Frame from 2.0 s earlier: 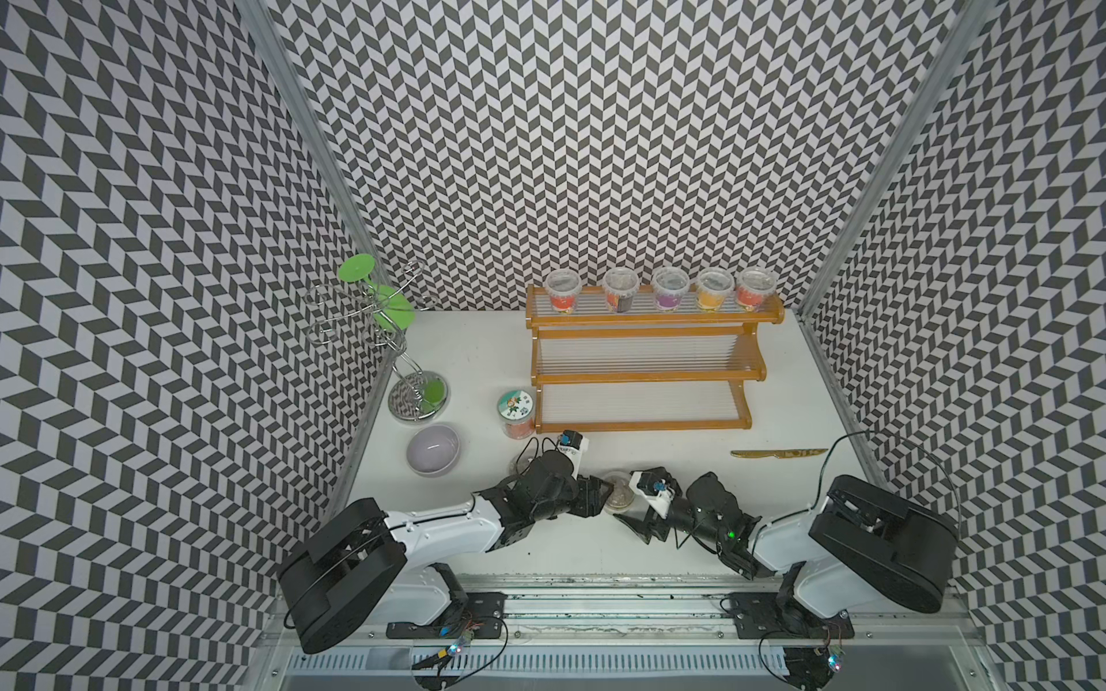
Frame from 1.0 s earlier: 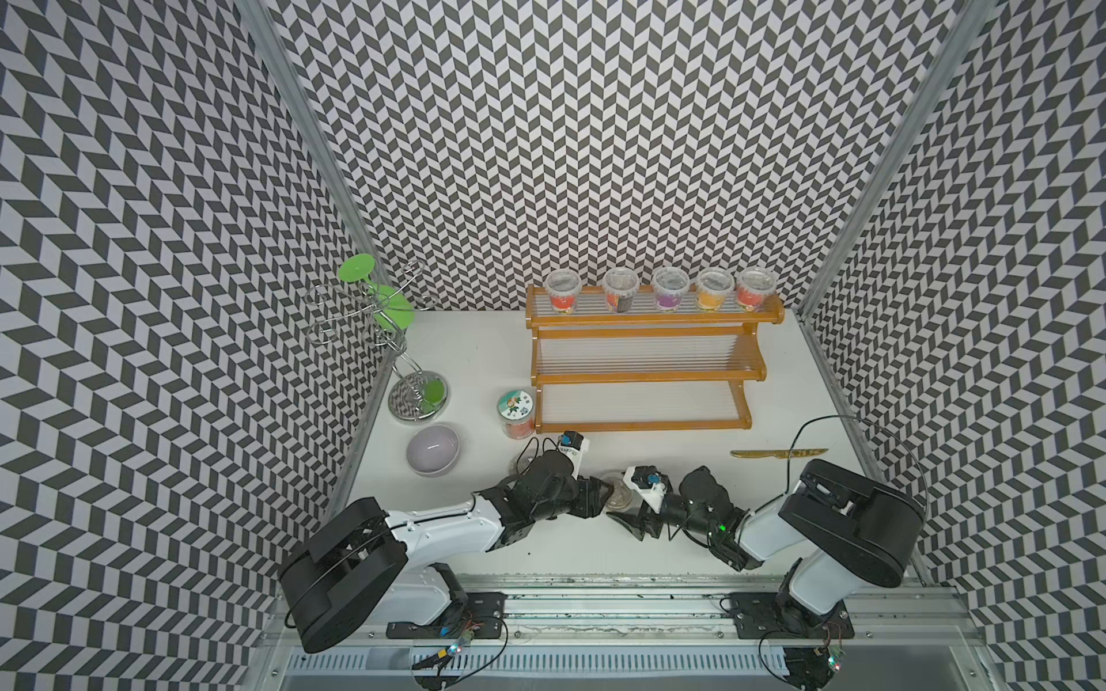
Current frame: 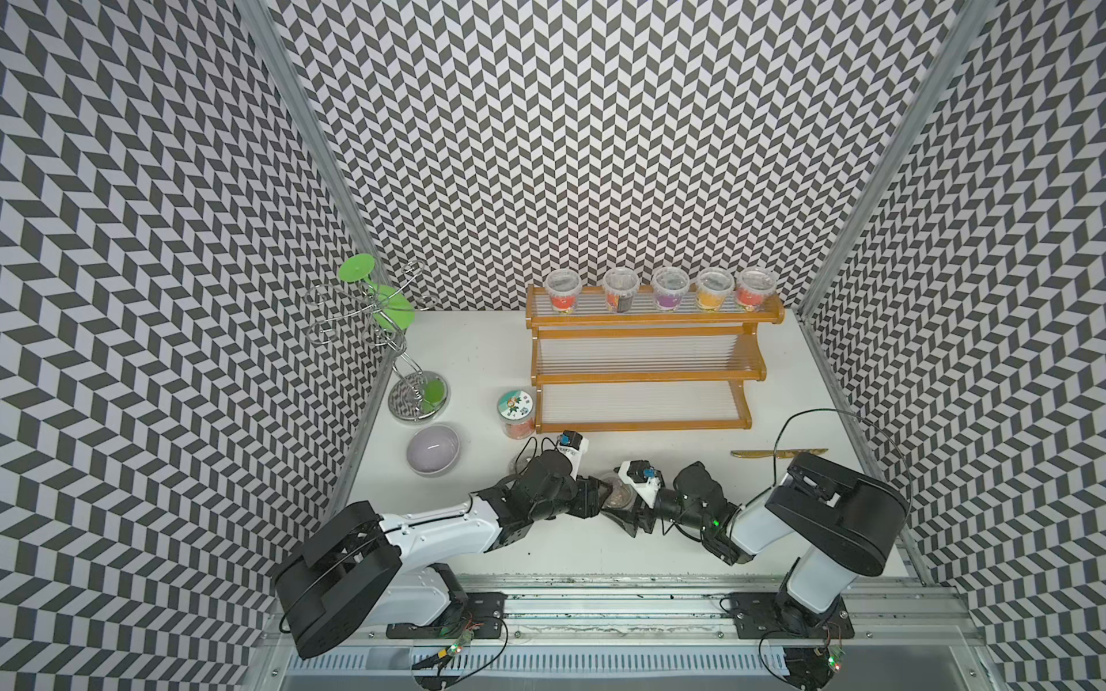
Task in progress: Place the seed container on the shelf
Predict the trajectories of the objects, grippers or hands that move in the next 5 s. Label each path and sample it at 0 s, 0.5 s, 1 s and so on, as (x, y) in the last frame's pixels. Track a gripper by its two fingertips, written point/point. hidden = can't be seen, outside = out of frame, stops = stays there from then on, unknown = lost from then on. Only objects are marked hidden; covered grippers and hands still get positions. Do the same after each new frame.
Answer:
clear seed cup: (617, 492) (617, 492) (617, 492) (616, 489) (612, 477) (607, 454) (602, 426) (595, 395) (589, 381) (585, 371) (584, 363)
robot's left gripper: (591, 485)/(612, 490) (591, 484)/(612, 489) (590, 485)/(611, 489) (587, 473)/(609, 478) (581, 471)/(603, 475) (563, 460)/(586, 462) (559, 453)/(582, 456) (542, 436)/(566, 437) stops
robot's right gripper: (600, 510)/(615, 473) (601, 512)/(615, 474) (601, 512)/(615, 476) (602, 507)/(617, 472) (597, 493)/(615, 461) (590, 463)/(614, 439) (585, 430)/(614, 414) (576, 389)/(609, 376) (565, 371)/(598, 359) (569, 365)/(603, 355) (569, 351)/(602, 342)

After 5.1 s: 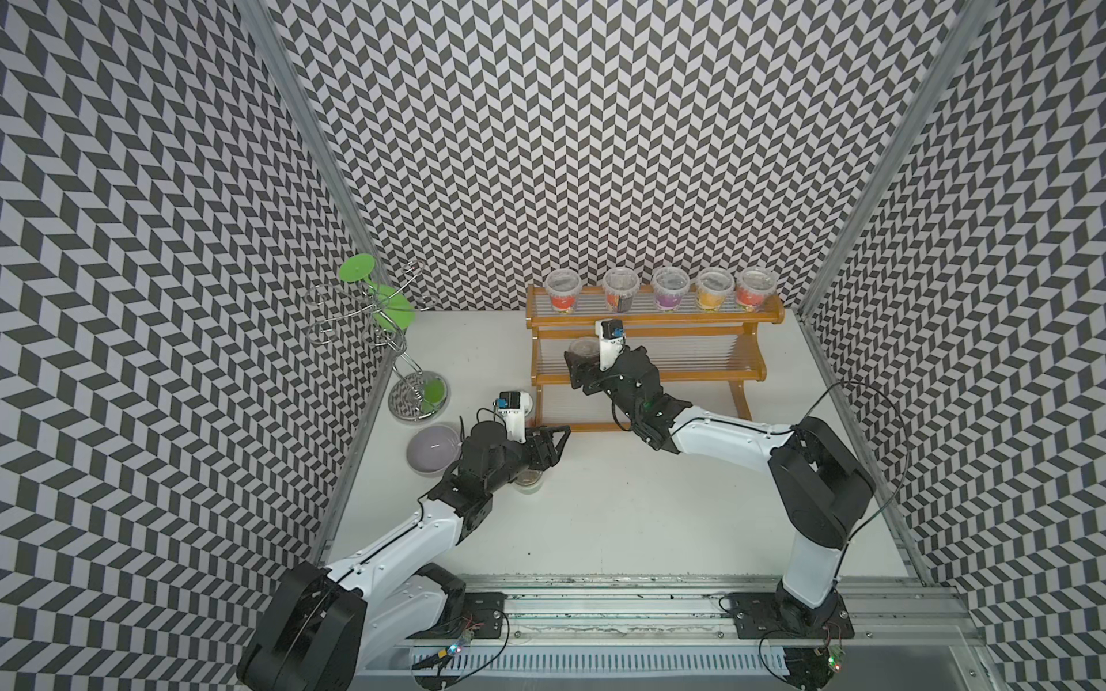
clear seed cup: (527, 475) (527, 475) (527, 475) (527, 475) (527, 475) (527, 475) (531, 475) (558, 478) (605, 486) (630, 492) (633, 492)
robot's left gripper: (547, 429)/(569, 429) (547, 429)/(569, 429) (546, 428)/(568, 429) (546, 428)/(567, 429) (535, 428)/(559, 427) (509, 438)/(533, 430) (509, 464)/(527, 456) (539, 474)/(556, 472) (594, 475)/(609, 478) (617, 474)/(631, 478) (609, 467)/(636, 478)
robot's right gripper: (567, 352)/(600, 343) (563, 346)/(596, 337) (560, 346)/(594, 336) (560, 353)/(598, 340) (583, 380)/(621, 362) (607, 429)/(640, 407) (609, 477)/(633, 457) (624, 471)/(652, 460) (644, 467)/(672, 459) (647, 499)/(670, 490) (654, 482)/(678, 477)

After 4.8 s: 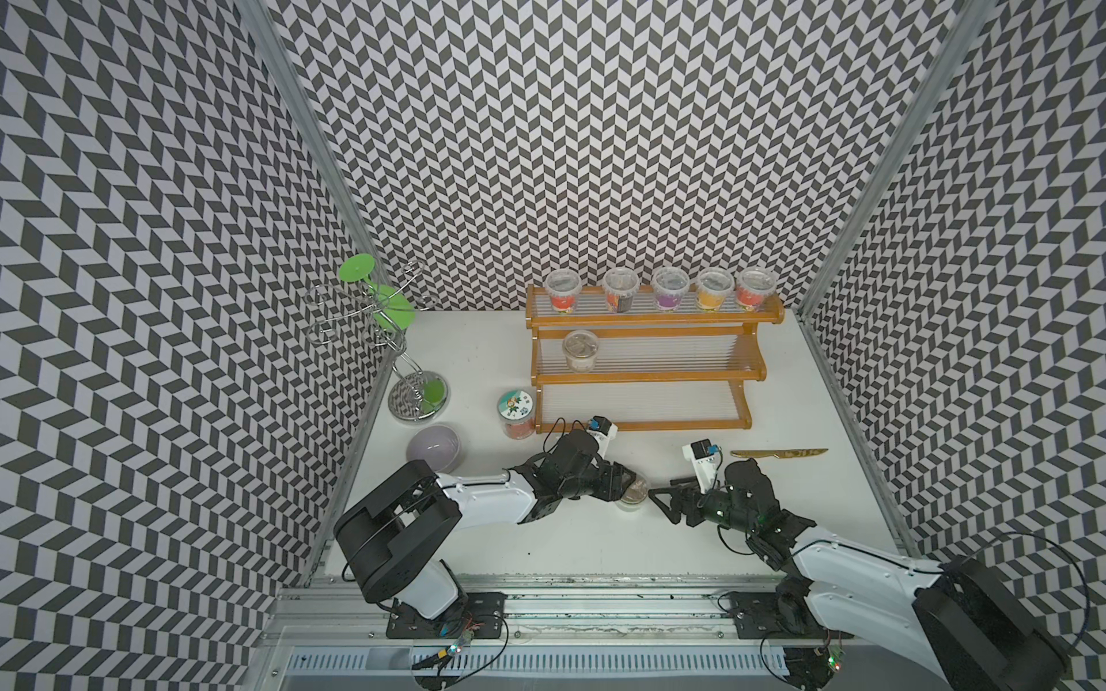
robot's left gripper: (617, 472)/(635, 478) (599, 460)/(629, 479) (579, 463)/(611, 492) (575, 454)/(609, 478) (586, 472)/(616, 499) (592, 466)/(621, 491) stops
robot's right gripper: (649, 493)/(670, 484) (655, 482)/(678, 476) (635, 507)/(658, 477) (629, 509)/(650, 471) (625, 506)/(645, 469) (621, 506)/(641, 471) (622, 512)/(641, 478) (616, 501)/(636, 468) stops

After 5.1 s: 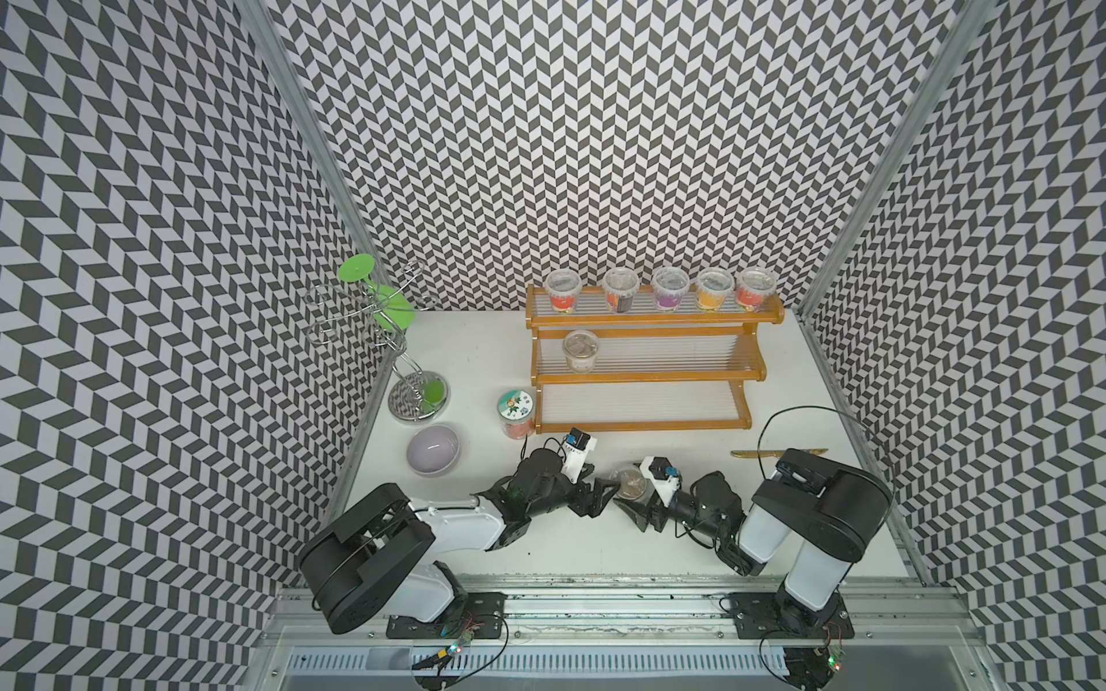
clear seed cup: (634, 487) (639, 473) (645, 440) (654, 413) (662, 387) (669, 366) (674, 358) (680, 349) stops
robot's left gripper: (594, 469)/(620, 486) (581, 448)/(609, 465) (580, 448)/(609, 464) (596, 441)/(622, 458) (606, 435)/(632, 451) (607, 435)/(633, 451) (609, 433)/(634, 449) (609, 433)/(634, 449) (608, 432)/(633, 449) (608, 432)/(633, 448) (598, 428)/(624, 444)
robot's right gripper: (615, 499)/(633, 468) (620, 485)/(642, 456) (624, 445)/(651, 422) (633, 417)/(663, 397) (641, 389)/(673, 371) (648, 366)/(680, 353) (657, 355)/(690, 344) (663, 345)/(696, 337) (665, 340)/(700, 333) (667, 343)/(704, 335) (670, 370)/(708, 358)

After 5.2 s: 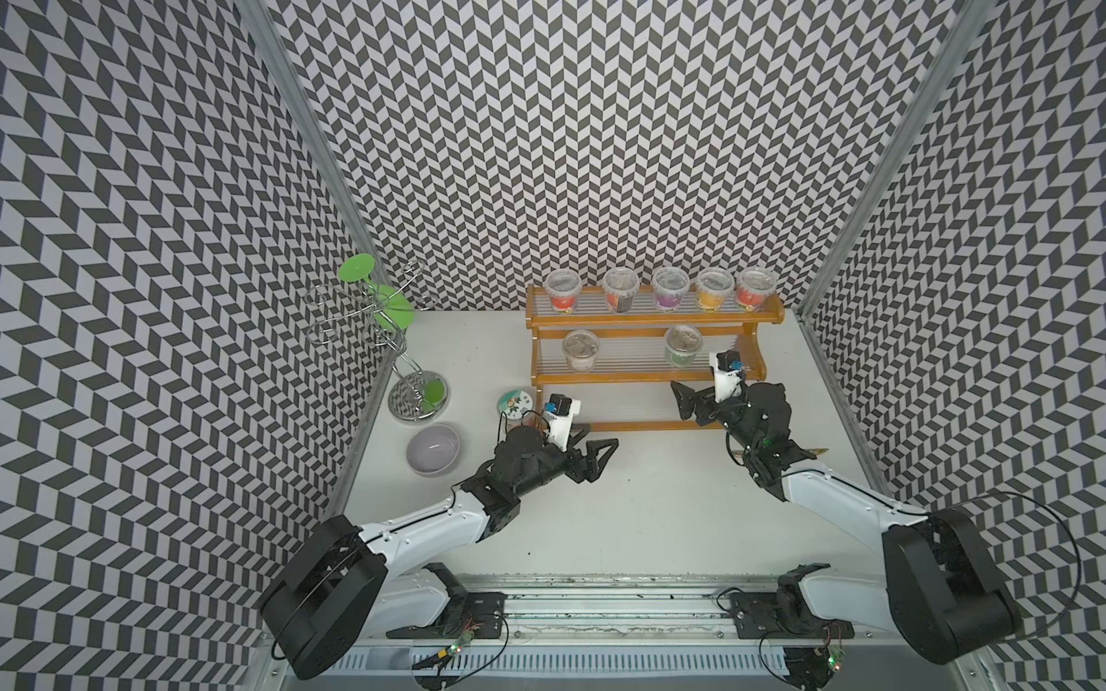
robot's left gripper: (590, 427)/(617, 442) (554, 424)/(583, 434) (527, 423)/(557, 428) (488, 403)/(519, 391) (488, 410)/(513, 396) (493, 400)/(526, 386) (495, 400)/(532, 391) (494, 399)/(533, 391) (498, 408)/(537, 403) stops
robot's right gripper: (673, 382)/(710, 370) (675, 413)/(708, 395) (655, 471)/(683, 447) (608, 487)/(634, 455) (590, 484)/(619, 459) (590, 486)/(619, 462) (589, 491)/(617, 466) stops

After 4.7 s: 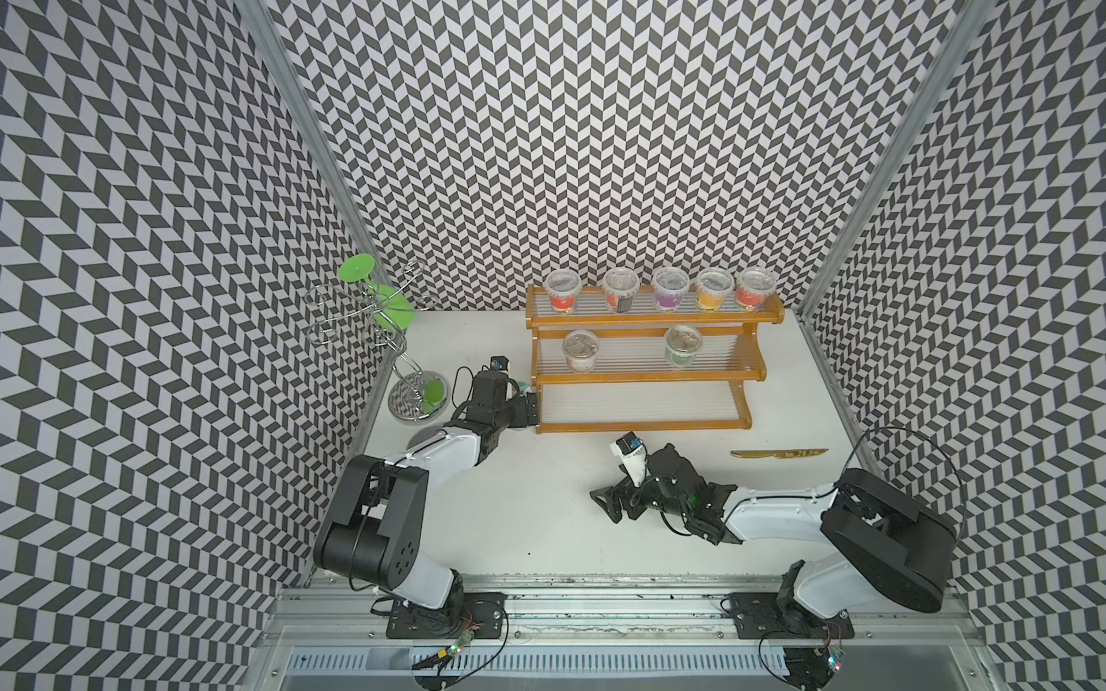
jar with colourful picture lid: (517, 406) (516, 406) (515, 405) (520, 406) (570, 434) (608, 454) (612, 458) (615, 462) (619, 464) (625, 467) (632, 472)
robot's left gripper: (500, 401)/(537, 400) (498, 405)/(536, 403) (495, 407)/(530, 403) (502, 407)/(537, 406) (571, 438)/(599, 456) (592, 441)/(617, 467) (601, 447)/(623, 475) (603, 449)/(625, 478) (604, 453)/(626, 482) (606, 455)/(628, 485) (600, 444)/(626, 475)
robot's right gripper: (591, 495)/(619, 470) (592, 496)/(620, 471) (593, 495)/(622, 470) (599, 479)/(629, 450) (623, 499)/(647, 456) (613, 502)/(634, 456) (600, 486)/(621, 443) (601, 487)/(621, 446) (603, 487)/(622, 450) (610, 489)/(629, 453) (617, 492)/(637, 459)

